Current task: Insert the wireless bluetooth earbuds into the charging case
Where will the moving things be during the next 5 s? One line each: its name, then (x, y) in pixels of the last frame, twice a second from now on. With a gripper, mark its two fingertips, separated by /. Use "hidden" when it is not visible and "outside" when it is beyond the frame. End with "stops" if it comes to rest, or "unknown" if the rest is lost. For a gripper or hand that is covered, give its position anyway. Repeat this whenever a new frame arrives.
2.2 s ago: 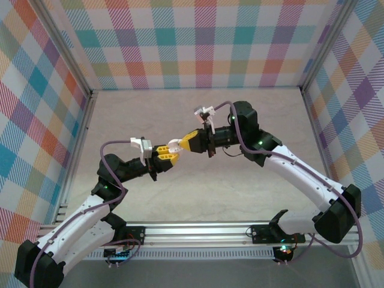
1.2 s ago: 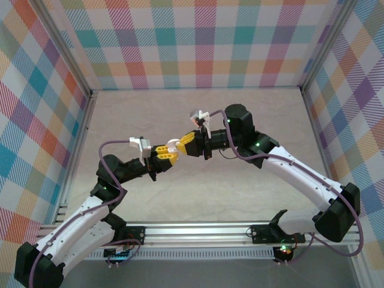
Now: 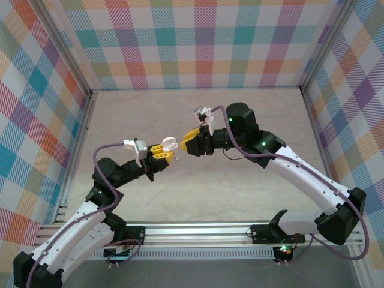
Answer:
white charging case: (170, 145) (157, 152) (157, 158) (158, 158) (160, 158) (161, 156) (162, 156) (160, 159) (159, 161) stops
robot's left gripper: (170, 148)/(172, 152) (158, 156)/(160, 159) (157, 161)/(160, 164) (158, 162)/(160, 165) (160, 162)/(163, 164) (161, 161)/(163, 164) (161, 160)/(163, 162) (160, 163)/(163, 166) stops
robot's right gripper: (181, 145)/(184, 139) (180, 135)/(186, 133) (166, 161)/(170, 160) (169, 163)/(173, 163) (176, 159)/(179, 158) (178, 148)/(184, 149) (174, 142)/(184, 143) (175, 145)/(184, 146) (178, 153)/(188, 153) (179, 156)/(188, 156) (181, 156)/(186, 156)

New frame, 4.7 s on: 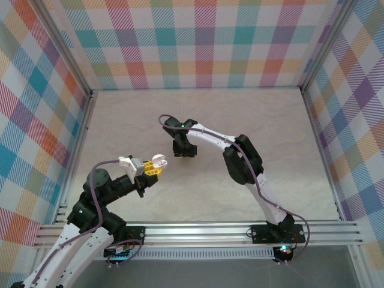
white charging case: (159, 162) (160, 162) (167, 159) (178, 151) hidden hidden hidden hidden hidden hidden hidden
robot's left gripper: (159, 165)/(161, 168) (159, 166)/(161, 169) (165, 163)/(167, 166) (183, 153)/(185, 155) (193, 137)/(196, 139) stops
robot's right gripper: (180, 155)/(187, 156) (177, 156)/(179, 156) (185, 146)/(187, 146) (202, 119)/(205, 119) (192, 121)/(196, 120) (193, 126)/(197, 124) (193, 126)/(197, 124) (194, 126)/(198, 124) (196, 127)/(200, 125) (192, 131)/(199, 128) (192, 131)/(200, 128)

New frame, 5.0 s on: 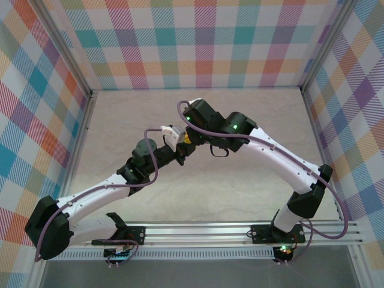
robot's right gripper: (192, 131)/(200, 128) (188, 132)/(199, 127) (189, 130)/(199, 127) (189, 131)/(196, 129) (190, 132)/(195, 130) (190, 134)/(195, 132) (190, 135)/(197, 132) (197, 125)/(204, 124) (194, 124)/(201, 122) (196, 129)/(203, 127) (196, 129)/(200, 128)

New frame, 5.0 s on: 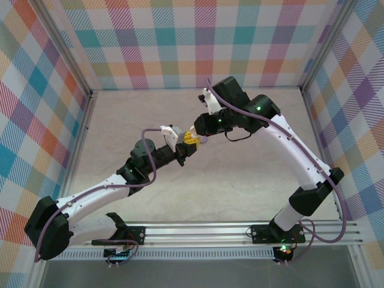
white charging case: (196, 133) (196, 133) (197, 133) (195, 132) (186, 136) (180, 139) (181, 141) (182, 142) (184, 143) stops
robot's left gripper: (197, 137)/(199, 139) (197, 137)/(199, 140) (198, 137)/(200, 140) (196, 135)/(198, 138) (183, 138)/(186, 140) (179, 144)/(182, 146) (180, 145)/(183, 147) (181, 147)/(184, 149) stops
robot's right gripper: (196, 129)/(200, 128) (196, 129)/(199, 128) (199, 127)/(202, 126) (199, 124)/(203, 122) (211, 139)/(215, 138) (211, 166)/(218, 164) (208, 160)/(215, 161) (210, 159)/(215, 160) (212, 166)/(218, 165) (212, 168)/(217, 166) (215, 166)/(218, 165)

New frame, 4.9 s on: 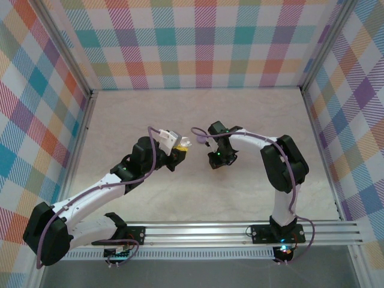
white charging case: (185, 143) (188, 145) (200, 143) (207, 132) (209, 130) hidden hidden hidden (206, 131) (205, 132) (205, 135)
robot's left gripper: (184, 148)/(186, 150) (187, 149)/(190, 152) (200, 147)/(202, 150) (209, 137)/(211, 139) (211, 135)/(213, 138) (211, 136)/(213, 138) (210, 135)/(212, 138) (209, 135)/(211, 138) (209, 135)/(211, 137) (208, 137)/(210, 140) (207, 140)/(208, 143)
robot's right gripper: (215, 166)/(218, 165) (216, 156)/(219, 155) (219, 125)/(221, 125) (209, 131)/(212, 129) (208, 128)/(212, 126) (206, 125)/(211, 123) (208, 127)/(212, 125) (207, 129)/(211, 127) (204, 130)/(208, 128) (203, 133)/(207, 130) (204, 134)/(208, 131)

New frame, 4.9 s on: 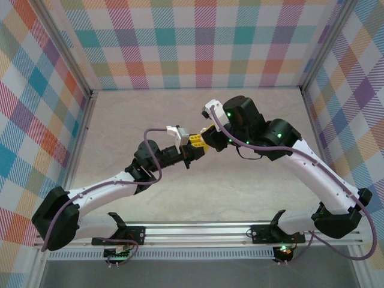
white charging case: (205, 134) (205, 135) (205, 135) (206, 136) (208, 136) (208, 133) (208, 129) (196, 128) (182, 145) (176, 151) (175, 151)
white earbud: hidden hidden hidden hidden hidden hidden (205, 178) (210, 216) (207, 228) hidden hidden
robot's left gripper: (207, 139)/(209, 142) (207, 141)/(209, 144) (207, 140)/(209, 143) (207, 140)/(209, 143) (208, 141)/(210, 144) (209, 138)/(211, 141) (209, 132)/(211, 135) (195, 132)/(197, 135) (181, 148)/(184, 151) (175, 155)/(178, 157) (170, 155)/(173, 158)
robot's right gripper: (204, 134)/(207, 131) (204, 135)/(208, 132) (204, 136)/(208, 133) (205, 137)/(208, 134) (205, 139)/(208, 136) (204, 140)/(211, 136) (205, 135)/(215, 130) (226, 129)/(237, 129) (216, 194)/(224, 192) (210, 227)/(215, 223) (204, 228)/(209, 222)

